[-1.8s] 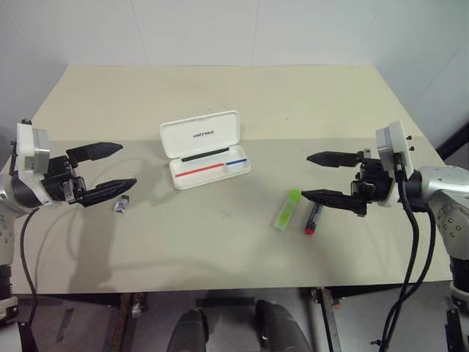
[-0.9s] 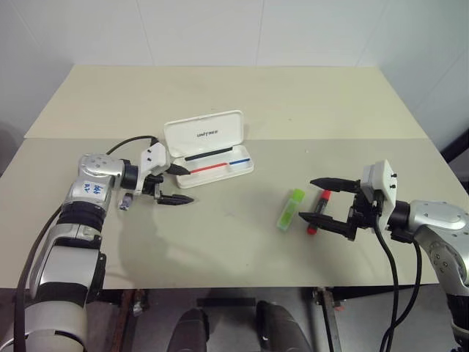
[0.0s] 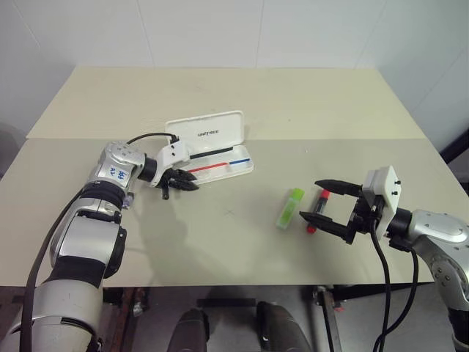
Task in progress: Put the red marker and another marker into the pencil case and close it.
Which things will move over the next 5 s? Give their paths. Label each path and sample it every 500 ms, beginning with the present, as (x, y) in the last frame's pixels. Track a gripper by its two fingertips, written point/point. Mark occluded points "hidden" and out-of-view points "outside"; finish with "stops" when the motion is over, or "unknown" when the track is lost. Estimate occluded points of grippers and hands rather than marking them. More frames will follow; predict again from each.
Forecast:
white pencil case: (209, 150) (211, 140) (220, 167) (223, 180) (224, 186) (225, 191) stops
red and black marker: (318, 211) (318, 211) (318, 211) (318, 211) (318, 211) (318, 211) (314, 209) (311, 208) (322, 213) (317, 213) (332, 192)
left gripper: (197, 179)/(199, 188) (198, 172)/(200, 178) (201, 200)/(202, 205) (203, 209)/(203, 224) (205, 211)/(202, 238) (211, 218)/(204, 255) (218, 200)/(221, 243) (179, 218)/(172, 261) (170, 214)/(166, 257) (169, 212)/(168, 257) (163, 208)/(163, 252)
right gripper: (314, 183)/(299, 213) (314, 177)/(299, 208) (316, 174)/(301, 205) (317, 173)/(302, 203) (317, 172)/(302, 203) (317, 172)/(302, 202) (328, 186)/(304, 208) (339, 199)/(310, 209) (330, 199)/(299, 208) (316, 205)/(301, 208) (331, 184)/(322, 190)

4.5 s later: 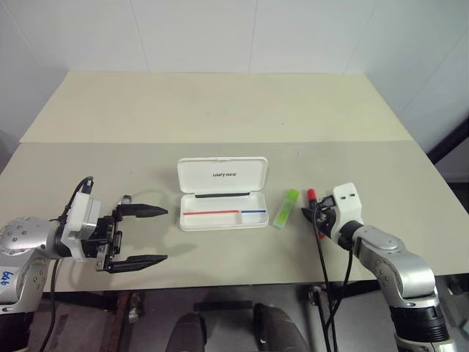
white pencil case: (223, 194) (223, 194) (217, 194) (212, 194) stops
red and black marker: (317, 213) (332, 192) (280, 195) (229, 197) (210, 195) stops
green highlighter: (286, 209) (285, 209) (280, 209) (274, 208) (272, 208) stops
small wrapped eraser: (124, 203) (124, 204) (117, 206) (111, 209) stops
left gripper: (169, 212)/(168, 257) (163, 208)/(163, 252) (149, 205)/(153, 249) (136, 202)/(143, 245) (124, 201)/(133, 243) (116, 200)/(127, 242) (122, 198)/(133, 240) (141, 196)/(152, 240) (141, 194)/(148, 239) stops
right gripper: (316, 205)/(301, 208) (331, 184)/(322, 190) (275, 188)/(269, 195) (219, 192)/(216, 200) (198, 191)/(197, 199) (193, 185)/(191, 203) (196, 183)/(199, 221) (230, 173)/(225, 211) (266, 183)/(249, 208) (279, 189)/(259, 207) (275, 191)/(261, 206)

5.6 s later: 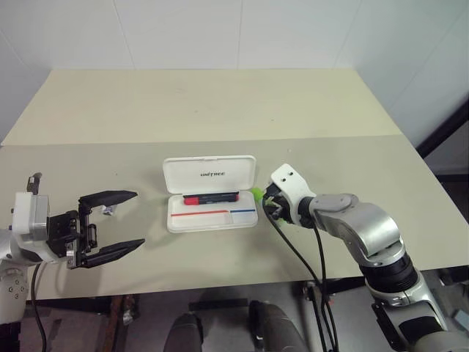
green highlighter: (269, 208) (273, 202) (299, 175) (263, 158) (203, 207) (185, 216) (182, 222) (188, 216) (189, 218) (186, 219) (189, 222)
small wrapped eraser: (110, 207) (110, 207) (106, 209) (106, 209) (106, 209) (104, 209) (103, 210) stops
left gripper: (138, 194)/(145, 240) (139, 191)/(147, 237) (139, 190)/(147, 235) (128, 189)/(133, 235) (106, 193)/(113, 235) (104, 198)/(110, 241) (109, 202)/(113, 247) stops
right gripper: (270, 194)/(262, 203) (276, 191)/(267, 200) (299, 166)/(292, 176) (268, 152)/(265, 166) (208, 197)/(205, 213) (191, 207)/(188, 222) (186, 213)/(185, 227) (189, 208)/(188, 222) (189, 210)/(188, 224) (188, 211)/(187, 225) (186, 205)/(188, 232)

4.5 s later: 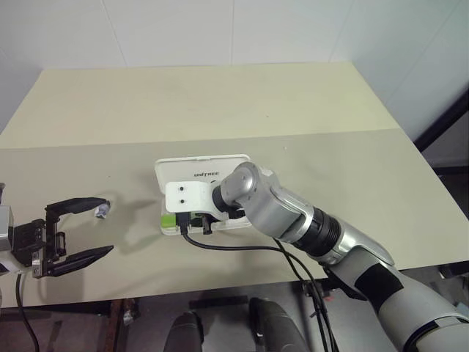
green highlighter: (186, 219) (189, 222) (189, 224) (191, 223) (193, 222) (194, 221) stops
small wrapped eraser: (103, 210) (100, 211) (100, 211) (102, 210) (104, 209) (106, 209) (107, 208) (112, 185) (159, 160) (219, 190) (240, 206)
left gripper: (107, 200)/(114, 246) (107, 200)/(114, 246) (109, 198)/(120, 242) (99, 196)/(120, 224) (90, 193)/(121, 206) (94, 203)/(129, 206) (103, 209)/(118, 210) (110, 185)/(118, 187) (157, 159)/(163, 167) (215, 185)/(221, 197) (236, 200)/(241, 212)
right gripper: (188, 211)/(187, 225) (187, 205)/(188, 231) (186, 202)/(186, 245) (221, 189)/(220, 232) (256, 176)/(254, 219) (274, 168)/(270, 212) (276, 167)/(272, 210) (280, 167)/(276, 210) (320, 176)/(321, 221) (346, 178)/(347, 219) (342, 184)/(342, 226)

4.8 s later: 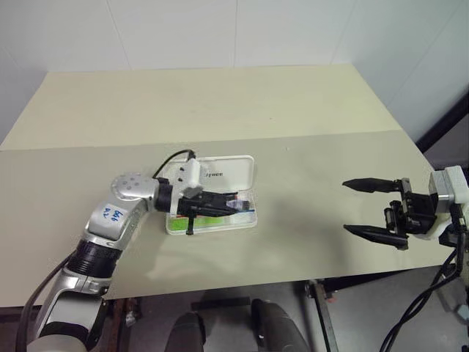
white pencil case: (209, 194) (209, 194) (209, 194) (209, 194) (209, 194) (209, 194) (209, 194) (209, 194) (211, 194) (212, 198) (212, 206)
small wrapped eraser: (238, 205) (243, 208) (245, 211) (242, 215) stops
left gripper: (234, 199)/(239, 211) (240, 202)/(244, 213) (243, 204)/(247, 215) (244, 202)/(249, 222) (254, 184)/(262, 220) (202, 133)/(216, 169) (155, 127)/(164, 142) (155, 135)/(159, 139) (171, 153)/(172, 157) (181, 168)/(182, 172) (191, 183)/(192, 187)
right gripper: (342, 183)/(343, 226) (340, 185)/(339, 225) (338, 186)/(335, 225) (336, 186)/(333, 224) (336, 185)/(333, 223) (327, 175)/(323, 214) (322, 164)/(316, 203) (316, 162)/(315, 203) (319, 165)/(320, 205) (331, 157)/(332, 197) (334, 153)/(334, 192)

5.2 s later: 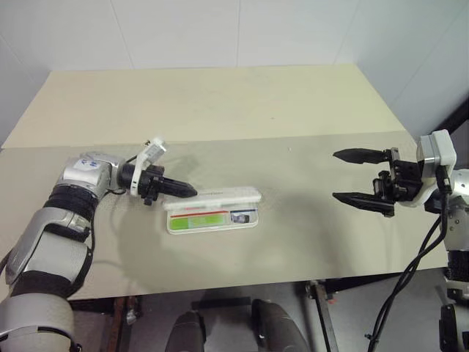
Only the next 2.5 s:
left gripper: (196, 191)/(197, 194) (201, 204)/(200, 207) (203, 195)/(203, 198) (208, 172)/(209, 175) (189, 172)/(188, 209) (152, 176)/(154, 216)
right gripper: (332, 154)/(332, 194) (329, 159)/(328, 198) (328, 159)/(326, 197) (325, 156)/(323, 195) (325, 152)/(324, 188) (331, 146)/(328, 183)

